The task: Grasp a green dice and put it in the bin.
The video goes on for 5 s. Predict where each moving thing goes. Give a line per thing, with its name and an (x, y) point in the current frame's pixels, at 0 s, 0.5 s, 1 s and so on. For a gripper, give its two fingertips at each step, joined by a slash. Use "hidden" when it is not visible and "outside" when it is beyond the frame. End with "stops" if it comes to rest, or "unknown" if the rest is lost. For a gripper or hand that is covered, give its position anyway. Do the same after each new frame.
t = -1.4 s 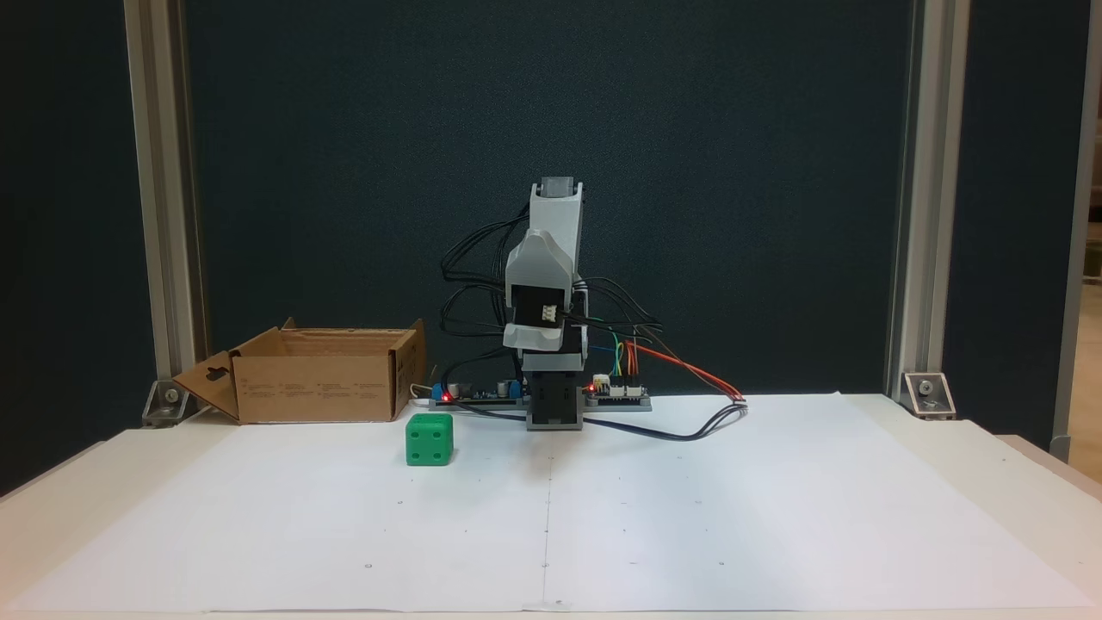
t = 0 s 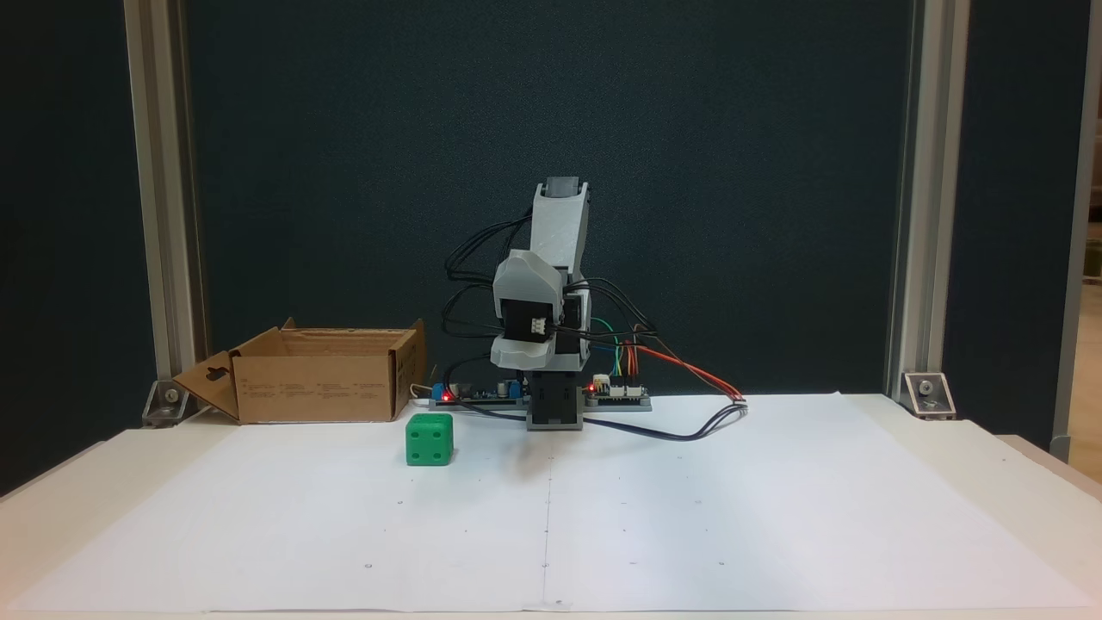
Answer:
gray robot gripper: (518, 253)/(513, 346) (518, 253)/(513, 346) (518, 253)/(513, 346) (516, 261)/(512, 356) (498, 293)/(506, 390) (447, 293)/(486, 366) (436, 323)/(488, 341) (459, 344)/(489, 340) (459, 357)/(473, 349) (434, 365)/(458, 359) (424, 369)/(455, 365)

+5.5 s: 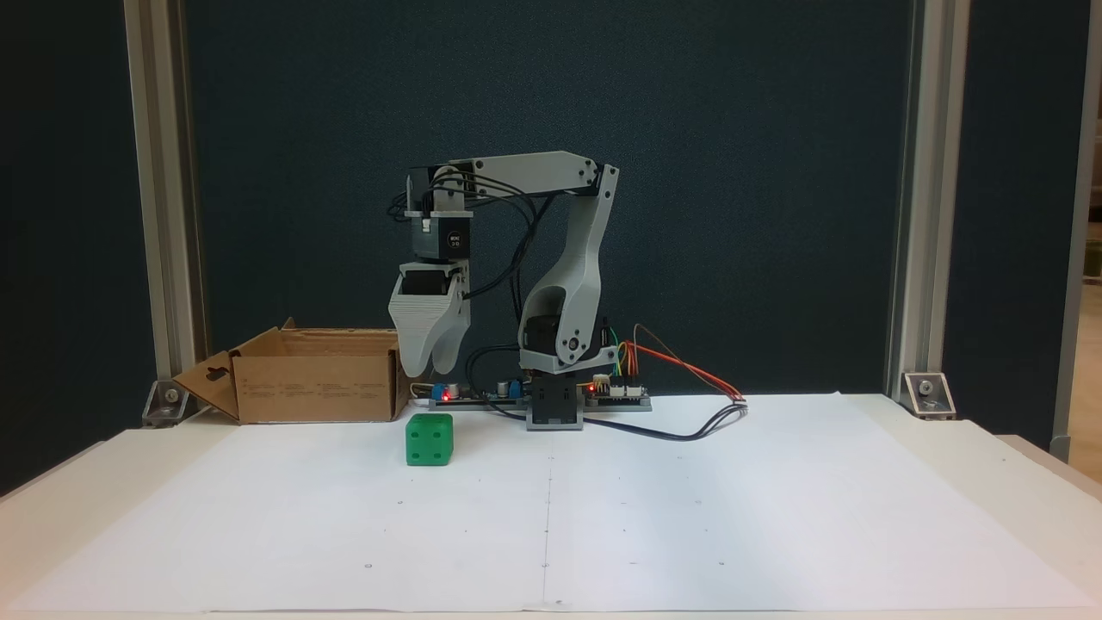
green dice: (429, 439) (429, 439) (429, 439) (429, 439) (429, 439) (429, 439) (420, 403) (399, 270) (343, 281) (334, 351) hidden
gray robot gripper: (413, 375)/(443, 374) (417, 398)/(443, 393) (418, 430)/(443, 421) (408, 444)/(439, 436) (417, 453)/(441, 441) (415, 462)/(437, 446) (408, 429)/(432, 414) (375, 284)/(415, 284) (315, 289)/(367, 300) (308, 355)/(362, 358) (303, 299)/(362, 339)

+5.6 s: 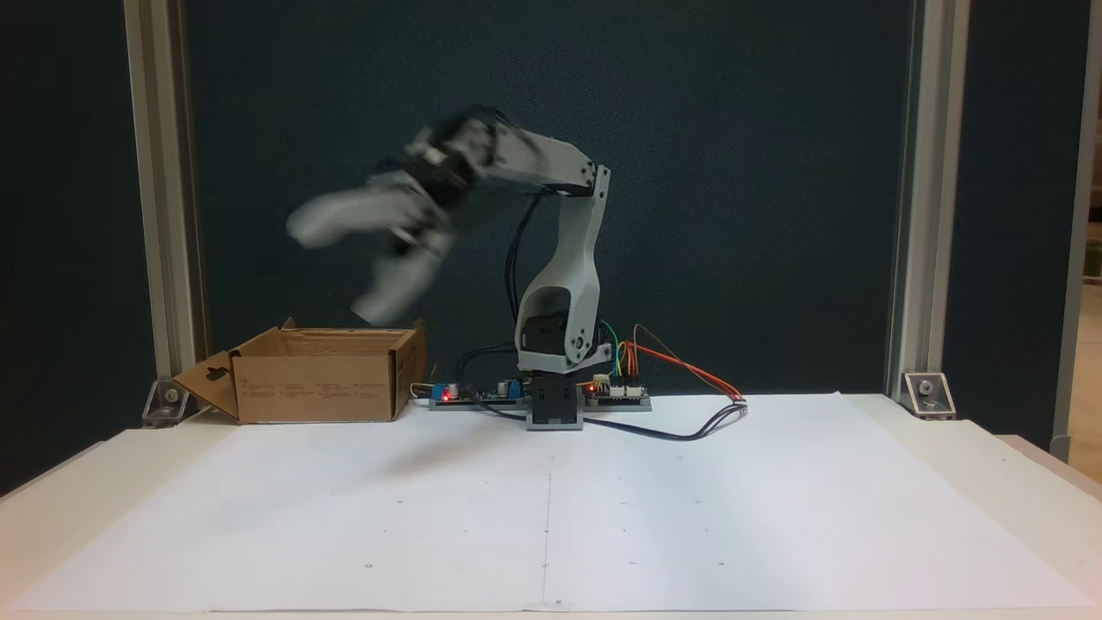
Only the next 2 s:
gray robot gripper: (296, 232)/(363, 315) (492, 263)/(517, 358) (506, 284)/(520, 380) (517, 287)/(521, 386) (518, 231)/(520, 332)

